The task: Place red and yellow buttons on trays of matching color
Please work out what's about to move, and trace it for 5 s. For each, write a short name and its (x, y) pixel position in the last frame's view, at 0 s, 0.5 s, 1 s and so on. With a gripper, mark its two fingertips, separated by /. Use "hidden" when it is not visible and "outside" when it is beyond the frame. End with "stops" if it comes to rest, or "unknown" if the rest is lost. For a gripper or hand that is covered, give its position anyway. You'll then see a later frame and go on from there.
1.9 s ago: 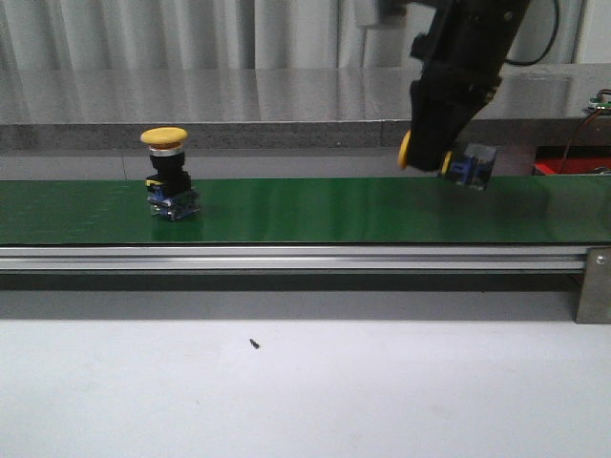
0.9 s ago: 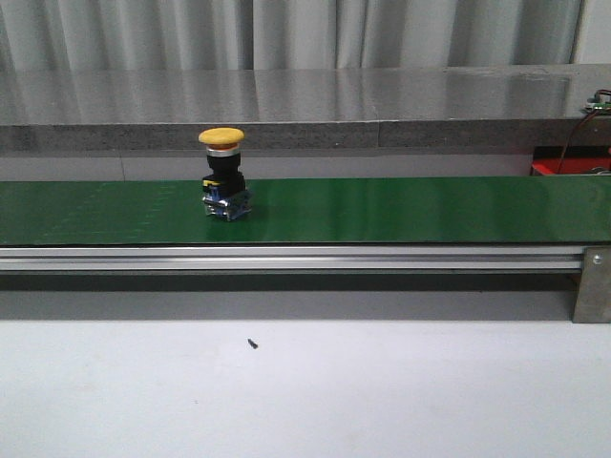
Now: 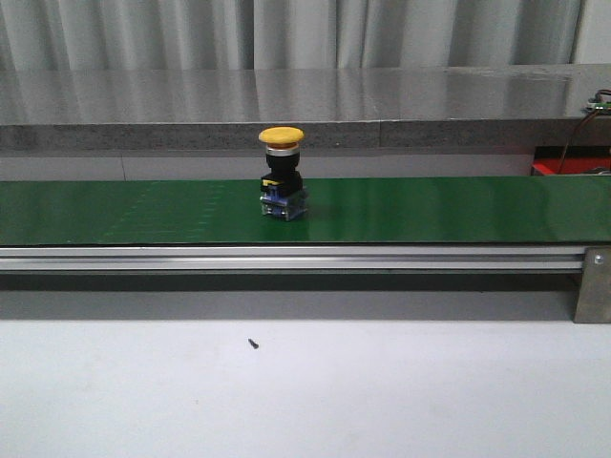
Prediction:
yellow push button: (283, 174) (317, 173) (351, 173) (382, 173) (413, 172) (486, 144) hidden hidden hidden hidden hidden
robot's right gripper: outside outside (488, 130)/(523, 134) (401, 127)/(445, 123) (392, 170)/(433, 162) (428, 157)/(454, 152) outside outside outside outside outside

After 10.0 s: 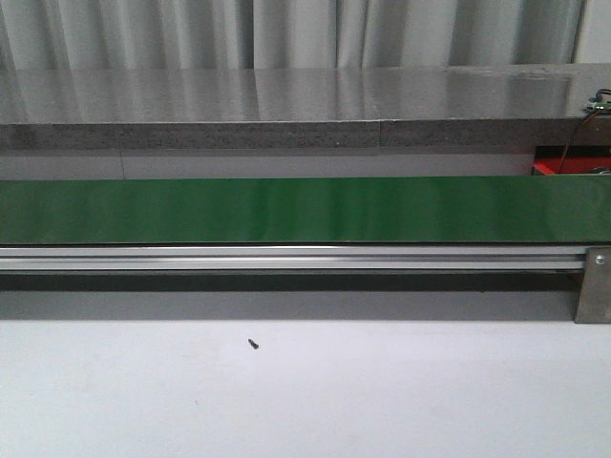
red push button: hidden hidden hidden hidden hidden hidden hidden hidden hidden (3, 176) (23, 173)

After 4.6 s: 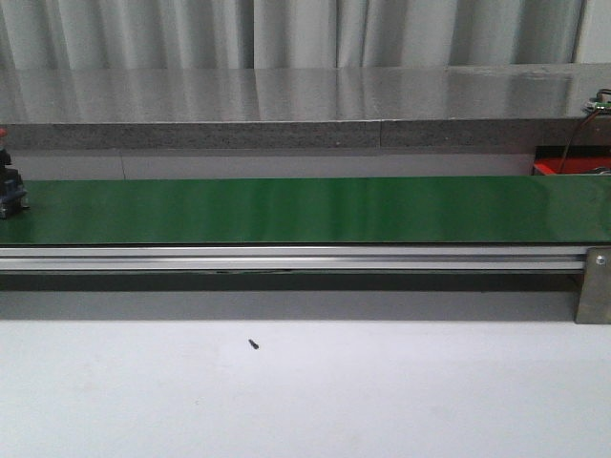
red push button: (3, 176) (28, 173) (59, 173) (96, 172) (127, 172) (159, 172) (192, 172) (225, 172) (258, 172) (289, 171) (326, 171)
yellow push button: hidden hidden hidden hidden hidden hidden hidden hidden hidden (2, 181) (19, 177)

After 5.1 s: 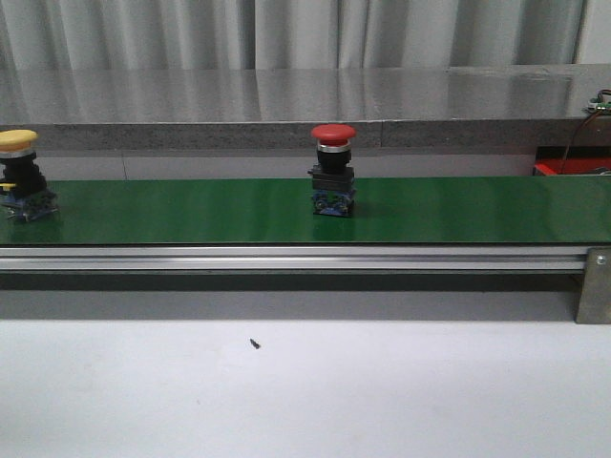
red push button: (333, 171) (368, 170) (400, 170) (438, 151) (468, 136) hidden hidden hidden hidden hidden hidden
yellow push button: (23, 177) (54, 176) (86, 176) (117, 175) (149, 175) (185, 174) (222, 174) (260, 174) (290, 174) (322, 174) (358, 173)
robot's right gripper: outside (531, 40)/(578, 57) (420, 129)/(461, 132) (416, 156)/(448, 154) (488, 85)/(514, 88) outside outside outside outside outside (522, 31)/(568, 39)

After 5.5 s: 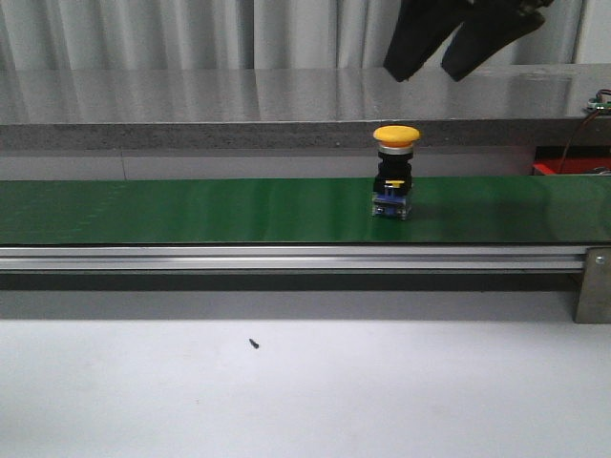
yellow push button: (394, 173) (427, 173) (454, 170) hidden hidden hidden hidden hidden hidden hidden hidden
robot's right gripper: (406, 74)/(451, 78) (417, 154)/(460, 145) (444, 163)/(471, 158) outside outside outside outside outside outside outside outside

